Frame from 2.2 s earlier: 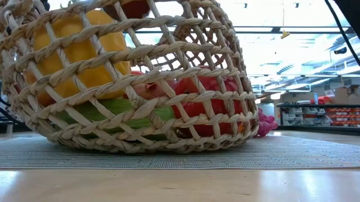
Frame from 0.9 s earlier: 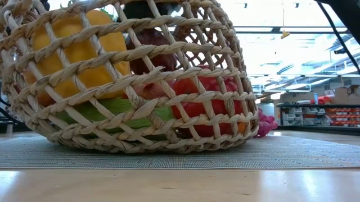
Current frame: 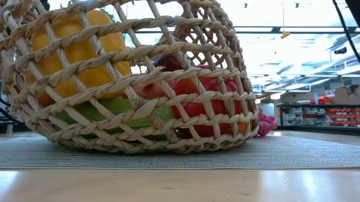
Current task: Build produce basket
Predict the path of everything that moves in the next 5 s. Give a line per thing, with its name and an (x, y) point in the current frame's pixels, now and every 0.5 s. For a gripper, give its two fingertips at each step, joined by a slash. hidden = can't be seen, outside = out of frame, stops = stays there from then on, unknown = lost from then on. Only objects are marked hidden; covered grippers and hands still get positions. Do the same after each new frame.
black robot gripper: outside outside (258, 74)/(256, 58) (258, 84)/(247, 83) (246, 84)/(239, 80) (248, 97)/(241, 92) (250, 111)/(243, 104) (254, 120)/(246, 112) (253, 120)/(245, 113) (249, 115)/(243, 112) (249, 110)/(242, 110)

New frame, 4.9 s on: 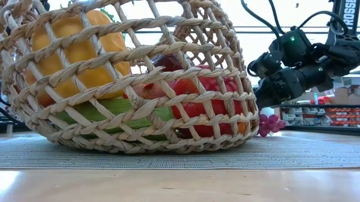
bunch of purple grapes: (262, 123) (262, 123) (263, 122) (265, 123) (263, 116) (261, 75) (262, 14) (269, 8) (276, 2) (247, 21) hidden
black robot gripper: (247, 111)/(241, 109) (254, 108)/(245, 115) (257, 127)/(247, 120) (257, 132)/(249, 122) (253, 121)/(246, 115) (254, 73)/(249, 79) (261, 3)/(256, 28) (270, 2)/(260, 20) (279, 0)/(263, 12) (239, 11)/(240, 30) outside

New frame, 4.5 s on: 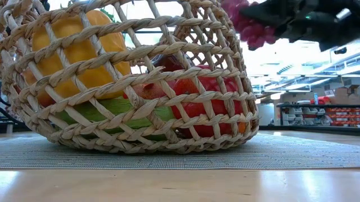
bunch of purple grapes: (247, 21) hidden hidden hidden hidden hidden hidden (134, 0) (133, 11) (126, 41) (118, 70)
black robot gripper: (239, 11)/(240, 30) outside outside outside outside outside outside outside (124, 11)/(127, 26) (126, 6)/(130, 15) (129, 0)/(134, 1)

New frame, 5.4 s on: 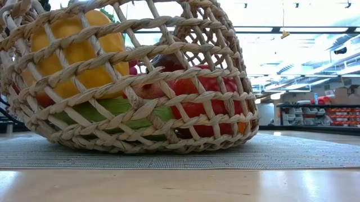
black robot gripper: outside (254, 0)/(243, 0) (277, 0)/(260, 20) (280, 9)/(263, 28) (283, 17)/(267, 36) (285, 27)/(269, 44) (286, 31)/(269, 47) stops

